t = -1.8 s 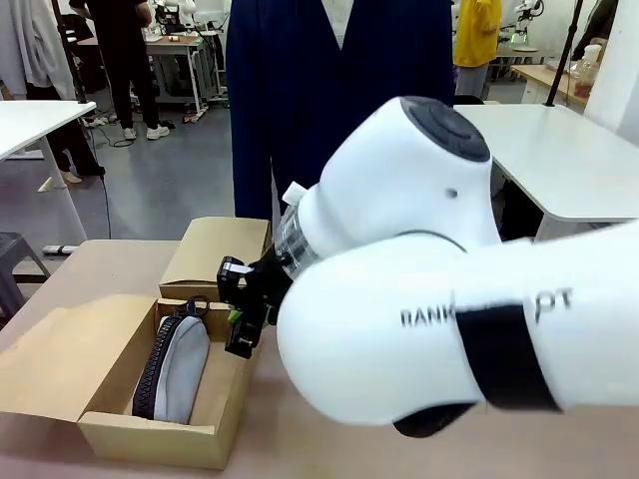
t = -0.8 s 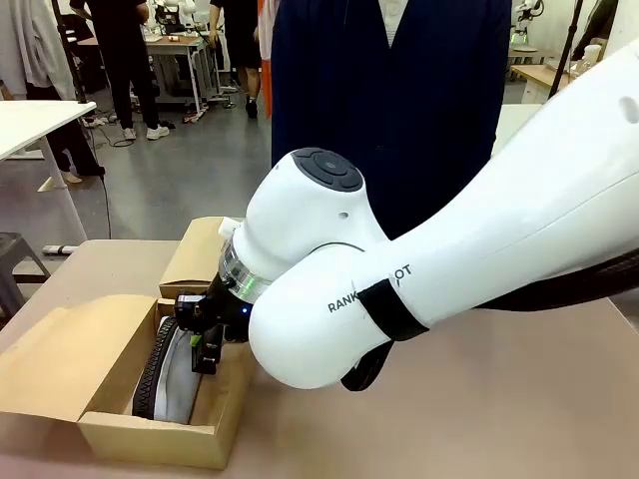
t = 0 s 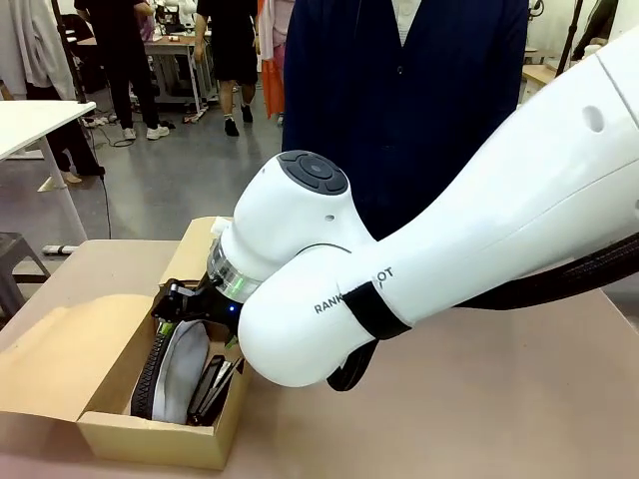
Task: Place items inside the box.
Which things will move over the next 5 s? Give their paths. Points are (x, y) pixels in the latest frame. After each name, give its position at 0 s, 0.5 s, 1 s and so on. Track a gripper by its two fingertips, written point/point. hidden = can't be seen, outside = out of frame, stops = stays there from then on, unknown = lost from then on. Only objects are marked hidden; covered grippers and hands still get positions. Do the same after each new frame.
robot's right gripper: (224, 344)/(168, 330) (224, 333)/(169, 308) (222, 246)/(191, 193) (324, 286)/(299, 236) (324, 286)/(299, 236) (324, 286)/(299, 236) (350, 314)/(322, 268) (342, 331)/(320, 283) (451, 319)/(440, 276) (603, 293)/(618, 236) (596, 296)/(606, 238)

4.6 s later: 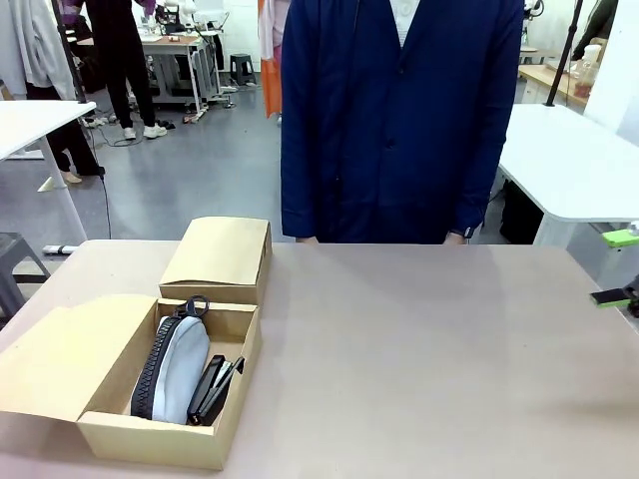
robot's left gripper: outside outside outside outside outside/(0, 279) outside/(10, 286) (3, 332)/(28, 290) outside/(23, 309) (14, 367)/(36, 332) (8, 368)/(30, 332) outside/(13, 339)

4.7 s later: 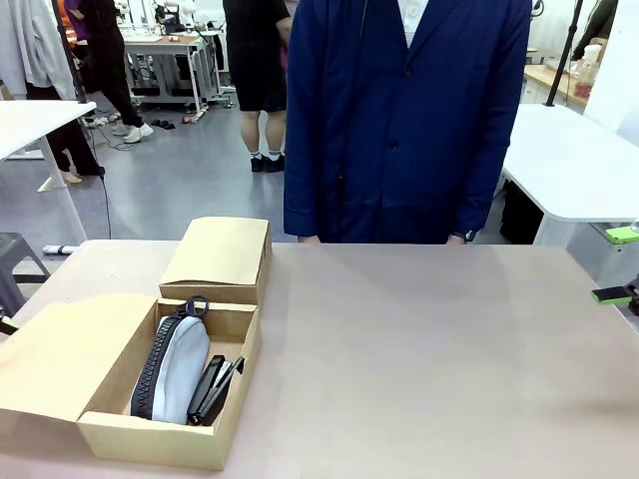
cardboard box with hinged lid: (138, 379) (138, 379) (138, 379) (136, 373) (135, 362) (148, 354) (173, 373) (173, 381) (173, 384) (172, 380) (172, 378)
robot's left gripper: outside/(17, 336) outside/(18, 341) (14, 381)/(42, 345) (6, 364)/(43, 329) outside/(26, 286) outside/(42, 281) (104, 357)/(158, 308) (184, 366)/(211, 325) (201, 375)/(225, 333) (138, 340)/(172, 314) outside/(48, 334)

